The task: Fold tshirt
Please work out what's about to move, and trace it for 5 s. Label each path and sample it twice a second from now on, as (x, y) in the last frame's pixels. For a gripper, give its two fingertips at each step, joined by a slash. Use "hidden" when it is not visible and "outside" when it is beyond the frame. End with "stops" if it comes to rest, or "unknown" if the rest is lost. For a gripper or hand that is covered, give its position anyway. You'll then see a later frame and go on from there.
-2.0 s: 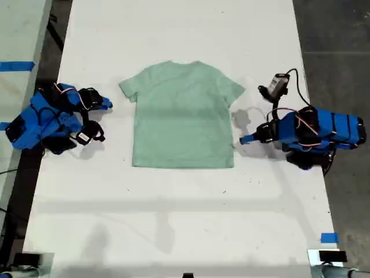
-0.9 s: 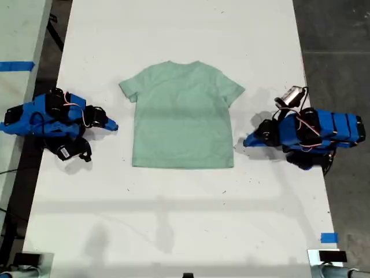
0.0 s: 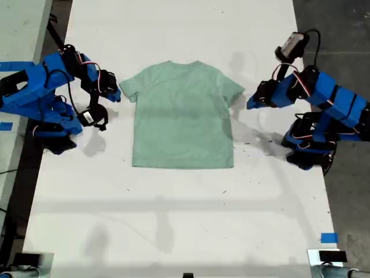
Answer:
mint green t-shirt: (183, 115) (183, 115) (183, 115) (183, 115) (183, 115) (191, 114) (189, 115) (186, 116) stops
left gripper: (120, 100)/(117, 101) (119, 90)/(117, 91) (119, 80)/(116, 81) (119, 78)/(116, 79) (119, 78)/(116, 79) (119, 80)/(116, 80) (119, 80)/(116, 80) (119, 80)/(116, 80) (126, 80)/(117, 80) (142, 77)/(121, 77) (152, 79)/(128, 78)
right gripper: (247, 105)/(249, 108) (238, 90)/(249, 94) (229, 75)/(249, 80) (223, 83)/(245, 86) (231, 88)/(242, 88) (243, 89)/(246, 88) (217, 89)/(229, 91) (191, 89)/(212, 94) (190, 87)/(214, 93) (207, 92)/(231, 98) (214, 95)/(238, 101)

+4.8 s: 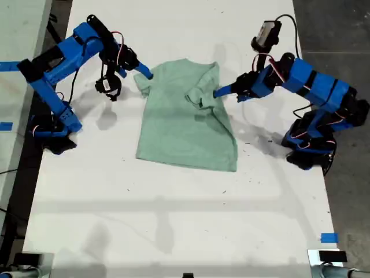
mint green t-shirt: (186, 116) (186, 116) (180, 113) (175, 109) (177, 112) (177, 113) (177, 114) (177, 114) (177, 114) (177, 114) (182, 116)
left gripper: (151, 78)/(125, 76) (154, 81)/(132, 79) (146, 81)/(135, 80) (138, 79)/(135, 78) (166, 78)/(163, 79) (181, 88)/(164, 83) (161, 101)/(142, 95) (150, 112)/(132, 106) (143, 122)/(125, 117) (136, 133)/(119, 127) (136, 133)/(118, 127)
right gripper: (213, 95)/(238, 101) (214, 96)/(238, 102) (214, 98)/(238, 104) (214, 99)/(238, 105) (215, 100)/(239, 107) (219, 104)/(242, 110) (219, 110)/(242, 115) (217, 120)/(240, 123) (215, 131)/(238, 131) (213, 142)/(236, 139) (220, 143)/(234, 142)

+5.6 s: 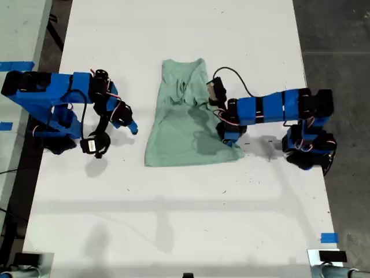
left gripper: (135, 133)/(118, 127) (134, 133)/(117, 127) (134, 133)/(117, 127) (135, 134)/(117, 127) (147, 131)/(127, 126) (147, 136)/(135, 132) (148, 140)/(143, 138) (165, 131)/(162, 130) (185, 140)/(169, 135) (170, 141)/(148, 133) (160, 145)/(137, 138)
right gripper: (228, 145)/(231, 145) (206, 143)/(210, 143) (197, 144)/(209, 143) (193, 127)/(217, 128) (214, 127)/(237, 127) (217, 128)/(239, 129) (220, 129)/(241, 131) (220, 131)/(241, 132) (221, 132)/(242, 133) (223, 135)/(244, 136) (220, 141)/(241, 142)

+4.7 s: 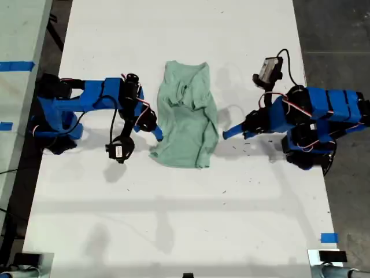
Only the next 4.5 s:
mint green t-shirt: (186, 116) (186, 116) (186, 116) (186, 121) (186, 133) (184, 149) (192, 114) (197, 106) stops
left gripper: (161, 140)/(138, 131) (160, 148)/(137, 142) (165, 153)/(147, 149) (166, 160)/(155, 158) (159, 172)/(155, 171) (157, 179)/(154, 178) (168, 94)/(165, 94) (172, 97)/(156, 90) (165, 91)/(144, 81) (140, 118)/(133, 116)
right gripper: (224, 136)/(245, 138) (217, 144)/(239, 144) (203, 154)/(218, 153) (195, 166)/(204, 164) (200, 179)/(204, 178) (201, 190)/(203, 190) (213, 100)/(216, 100) (209, 102)/(230, 101) (214, 94)/(236, 96) (239, 123)/(246, 126)

